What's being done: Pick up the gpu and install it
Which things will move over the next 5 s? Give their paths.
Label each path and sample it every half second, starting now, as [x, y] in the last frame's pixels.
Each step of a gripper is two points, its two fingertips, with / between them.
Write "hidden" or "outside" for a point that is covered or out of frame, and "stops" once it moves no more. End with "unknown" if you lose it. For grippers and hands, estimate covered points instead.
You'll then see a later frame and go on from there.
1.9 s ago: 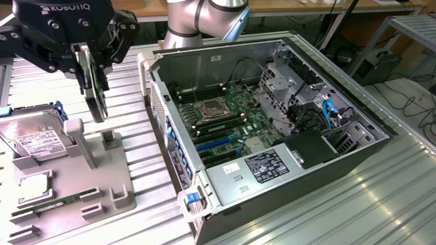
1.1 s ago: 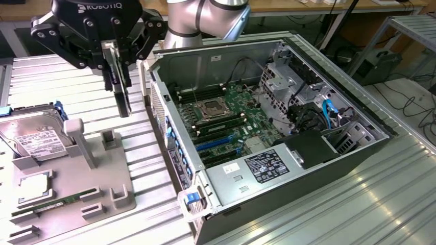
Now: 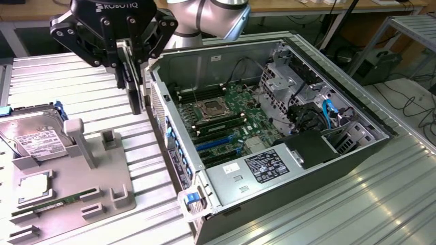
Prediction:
graphics card: [131, 78] [137, 77] [143, 76] [149, 75] [155, 73] [161, 72] [168, 72] [176, 71] [181, 69] [189, 68] [198, 66]
gripper: [138, 82]/[125, 85] [143, 81]/[130, 84] [149, 80]/[136, 83] [154, 80]/[142, 82] [160, 79]/[148, 81] [165, 78]/[153, 80] [171, 77]/[159, 79] [177, 76]/[166, 78] [183, 75]/[171, 77] [189, 74]/[178, 76] [198, 72]/[188, 74]

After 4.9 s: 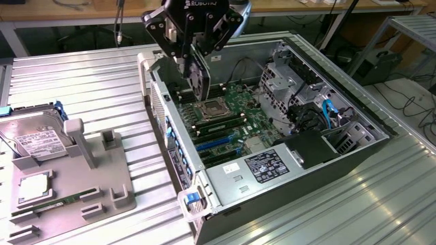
graphics card: [196, 67] [205, 65] [214, 64] [223, 62] [232, 60] [241, 58] [250, 56] [259, 53] [261, 52] stops
gripper: [197, 73]/[186, 75] [204, 72]/[193, 74] [212, 70]/[202, 72] [223, 69]/[213, 70] [234, 67]/[225, 69] [244, 66]/[235, 67] [253, 65]/[244, 66] [262, 63]/[254, 65] [267, 63]/[258, 64] stops

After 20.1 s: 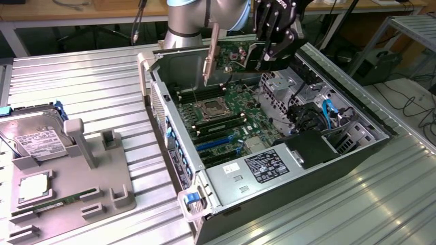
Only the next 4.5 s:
graphics card: [253, 55] [253, 56] [253, 57] [253, 58] [253, 60] [252, 63] [252, 64] [251, 66] stops
gripper: [257, 63]/[262, 69] [257, 63]/[262, 69] [257, 63]/[262, 69] [257, 64]/[262, 70] [256, 66]/[262, 72] [255, 69]/[261, 75] [255, 71]/[260, 77] [254, 72]/[260, 78] stops

